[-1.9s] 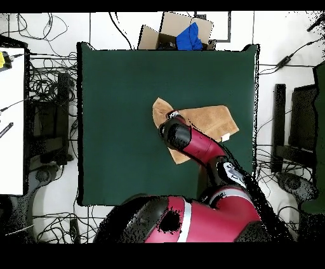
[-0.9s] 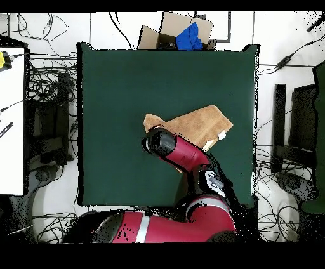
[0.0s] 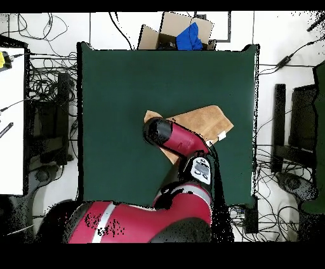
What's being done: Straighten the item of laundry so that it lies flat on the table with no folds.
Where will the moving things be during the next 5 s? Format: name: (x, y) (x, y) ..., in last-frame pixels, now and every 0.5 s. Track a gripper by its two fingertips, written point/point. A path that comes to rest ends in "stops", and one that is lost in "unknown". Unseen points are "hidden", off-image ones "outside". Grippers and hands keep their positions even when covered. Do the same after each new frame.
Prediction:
tan towel: (186, 133) (185, 129) (183, 126) stops
gripper: (163, 125)/(168, 133) (163, 118)/(169, 125) (164, 108)/(170, 116) (166, 102)/(172, 109) (168, 104)/(174, 113) (179, 79)/(186, 88) (189, 62)/(197, 70) (192, 66)/(199, 74) (197, 70)/(204, 78) (197, 90)/(204, 97) (194, 101)/(201, 108)

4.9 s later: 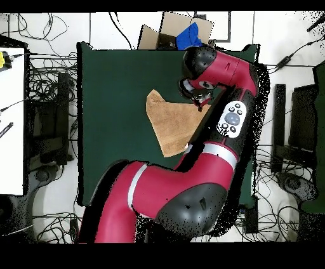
gripper: (195, 100)/(201, 108) (193, 99)/(199, 106) (188, 81)/(195, 88) (186, 78)/(193, 85) (186, 79)/(193, 86) (188, 84)/(195, 91) (189, 97)/(195, 103) (187, 104)/(193, 110) (187, 103)/(193, 109) (189, 106)/(189, 106) (187, 108)/(187, 108)

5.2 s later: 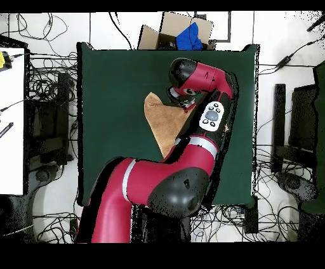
tan towel: (182, 126) (180, 129) (179, 129) (176, 125) (173, 121) (173, 119) (172, 117) (171, 116) (179, 93) (179, 88) (179, 88)
gripper: (185, 109)/(185, 109) (183, 112)/(183, 112) (181, 113)/(181, 113) (178, 111)/(178, 111) (178, 107)/(178, 107) (179, 106)/(179, 106) (180, 105)/(180, 105) (176, 103)/(176, 103) (186, 82)/(186, 82) (187, 72)/(193, 80) (186, 72)/(192, 81)

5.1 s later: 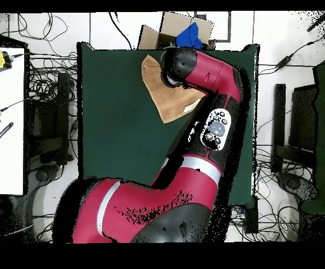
tan towel: (179, 88) (179, 88) (179, 88) (178, 87) (178, 88) (177, 94) (178, 101) (180, 110) (181, 118) (182, 125) (181, 136)
gripper: (186, 73)/(192, 81) (187, 73)/(193, 81) (185, 80)/(191, 87) (185, 78)/(191, 85) (184, 82)/(190, 89) (183, 93)/(188, 101) (185, 99)/(189, 107) (187, 112)/(190, 121) (188, 118)/(191, 127) (189, 126)/(192, 134) (186, 141)/(189, 150)

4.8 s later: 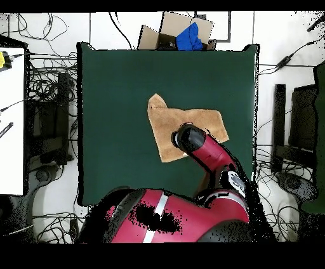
tan towel: (182, 131) (180, 143) (179, 147) stops
gripper: (189, 131)/(191, 140) (184, 145)/(187, 154) (184, 147)/(187, 156) (184, 145)/(188, 153) (181, 141)/(186, 149) (181, 128)/(186, 136) (184, 111)/(190, 120) (189, 88)/(195, 97) (187, 76)/(194, 84) (184, 67)/(191, 75) (182, 64)/(189, 72)

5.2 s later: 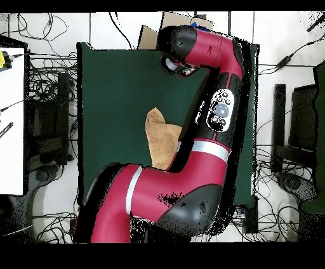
gripper: (181, 64)/(188, 72) (178, 63)/(185, 71) (172, 65)/(179, 72) (161, 61)/(169, 69) (154, 62)/(163, 70) (155, 67)/(162, 75) (154, 78)/(162, 85) (153, 86)/(160, 93) (150, 90)/(157, 97) (145, 93)/(152, 100) (143, 88)/(149, 96)

